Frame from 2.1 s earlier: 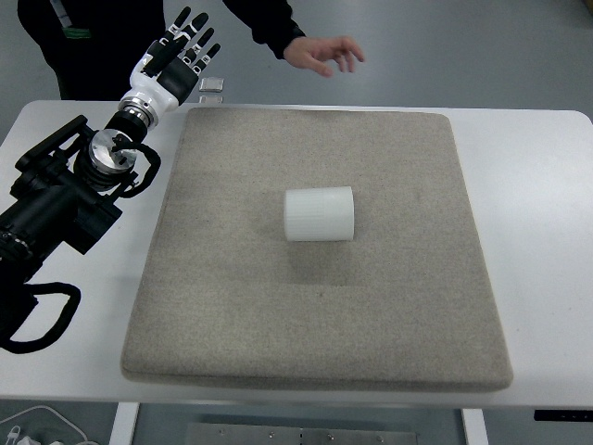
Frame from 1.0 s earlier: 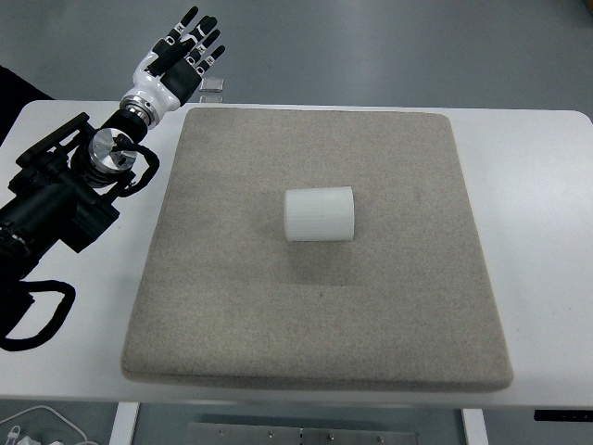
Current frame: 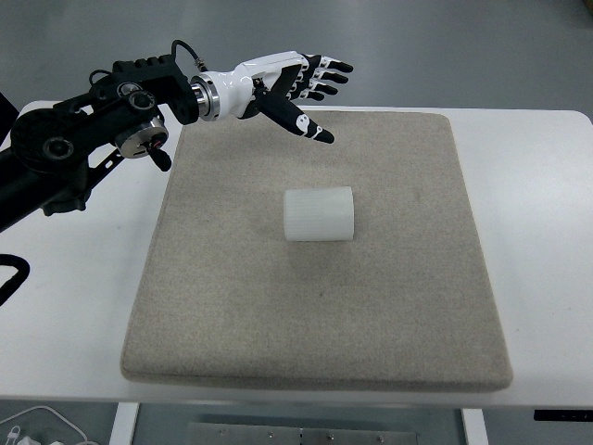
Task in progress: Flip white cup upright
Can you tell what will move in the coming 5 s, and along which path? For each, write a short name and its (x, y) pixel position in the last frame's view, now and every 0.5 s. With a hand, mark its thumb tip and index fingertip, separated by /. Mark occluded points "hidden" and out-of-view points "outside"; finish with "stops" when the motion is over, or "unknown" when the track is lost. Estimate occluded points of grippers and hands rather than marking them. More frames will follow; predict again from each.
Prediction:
white mug: (319, 214) (319, 214) (319, 214) (319, 214) (319, 214) (319, 215) (322, 187) (327, 136) (318, 114) (298, 112) (283, 117)
black and white robot hand: (333, 141)/(352, 69) (314, 201)/(348, 134) (313, 227)/(352, 166) (316, 238)/(355, 180) (321, 243)/(358, 186) (325, 245)/(360, 194) (333, 215)/(362, 164) (340, 157)/(360, 103) (329, 130)/(342, 71) (307, 126)/(312, 63) (291, 131)/(292, 66)

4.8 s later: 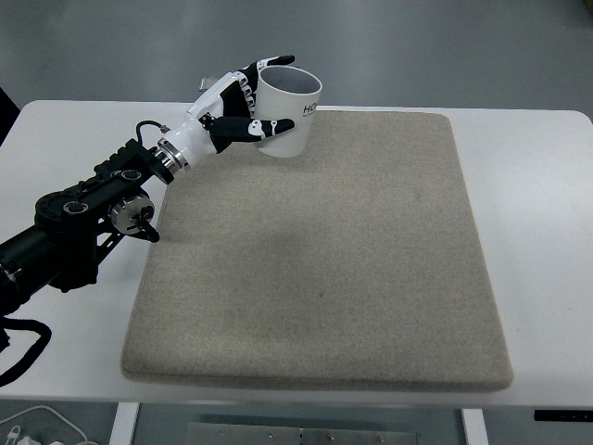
white mug: (285, 111) (279, 126) (279, 141) (283, 156) (288, 170) (289, 170) (278, 180) stops
black and white robot hand: (294, 124)/(294, 58) (286, 142)/(288, 77) (286, 158)/(289, 94) (291, 172)/(294, 109) (296, 186)/(299, 125) (298, 186)/(299, 122) (297, 184)/(295, 112) (295, 143)/(291, 75) (279, 54)/(271, 3) (209, 19)/(183, 0) (176, 59)/(167, 29)

